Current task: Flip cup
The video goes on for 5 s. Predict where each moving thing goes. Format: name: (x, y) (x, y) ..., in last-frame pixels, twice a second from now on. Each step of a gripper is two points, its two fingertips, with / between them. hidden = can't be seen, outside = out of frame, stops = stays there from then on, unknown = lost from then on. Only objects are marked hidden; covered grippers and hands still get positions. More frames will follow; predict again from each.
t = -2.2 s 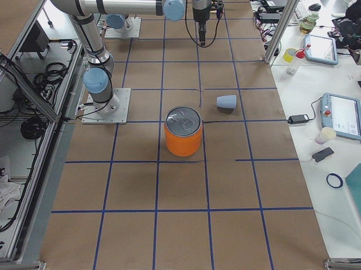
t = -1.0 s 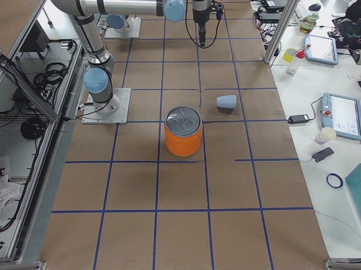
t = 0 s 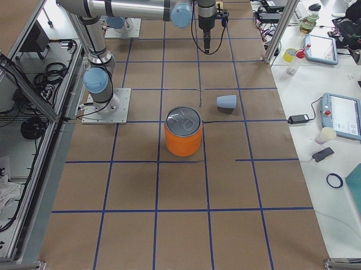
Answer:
light blue cup: (227, 102) (227, 102) (227, 102) (227, 101) (227, 99) (224, 91) (218, 72) (211, 53) (206, 47) stops
robot's right gripper: (207, 41)/(207, 53) (220, 65)/(219, 77) (227, 87)/(225, 99) (226, 94)/(225, 105) (225, 97)/(224, 107) (224, 89)/(225, 98) (213, 63)/(219, 69) (206, 48)/(215, 50) (201, 49)/(211, 49) (197, 51)/(207, 52) (195, 52)/(206, 53)

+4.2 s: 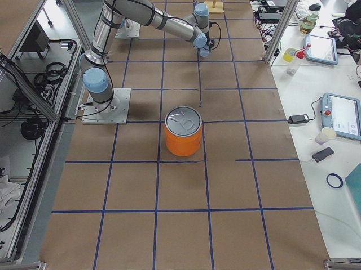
robot's left gripper: outside outside outside outside outside (201, 1)/(202, 1) (206, 21)/(208, 17) (207, 33)/(209, 28) (207, 40)/(208, 35) (206, 44)/(208, 40) (204, 46)/(207, 41)
robot's right gripper: (199, 51)/(209, 51) (196, 52)/(207, 52) (193, 51)/(206, 53) (193, 43)/(207, 46) (203, 41)/(215, 46) (210, 40)/(218, 48) (208, 37)/(211, 47) (202, 35)/(203, 46) stops

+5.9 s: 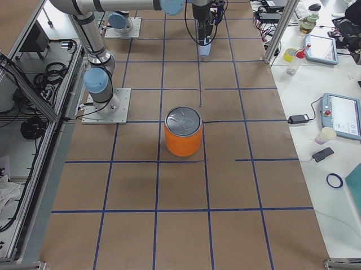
light blue cup: (205, 47) (208, 34) (211, 21) (214, 13) (215, 17) (217, 21) stops
robot's left gripper: (208, 43)/(208, 43) (212, 37)/(212, 37) (216, 23)/(217, 23) (216, 9)/(216, 10) (215, 14)/(215, 14) (217, 19)/(217, 20) (218, 20)/(218, 20) (218, 21)/(217, 21) (218, 19)/(216, 23) (217, 9)/(215, 16) outside/(203, 6)

